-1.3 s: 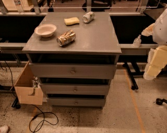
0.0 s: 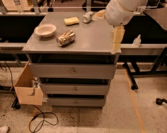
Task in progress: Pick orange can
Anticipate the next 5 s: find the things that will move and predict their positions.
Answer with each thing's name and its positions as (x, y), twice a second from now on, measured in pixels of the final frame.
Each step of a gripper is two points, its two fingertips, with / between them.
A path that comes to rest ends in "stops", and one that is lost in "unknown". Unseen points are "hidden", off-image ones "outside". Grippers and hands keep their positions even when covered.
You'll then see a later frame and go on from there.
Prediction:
orange can: (66, 38) (66, 38) (66, 38) (66, 38) (66, 38) (66, 38) (66, 38) (66, 38) (67, 39) (68, 38) (68, 34)
robot gripper: (92, 19)/(113, 53) (83, 19)/(104, 52) (76, 20)/(100, 49) (71, 21)/(98, 44) (64, 20)/(94, 38) (60, 20)/(89, 35) (58, 24)/(86, 38) (56, 29)/(84, 41) (59, 34)/(80, 43) (62, 36)/(77, 43) (63, 32)/(76, 39)

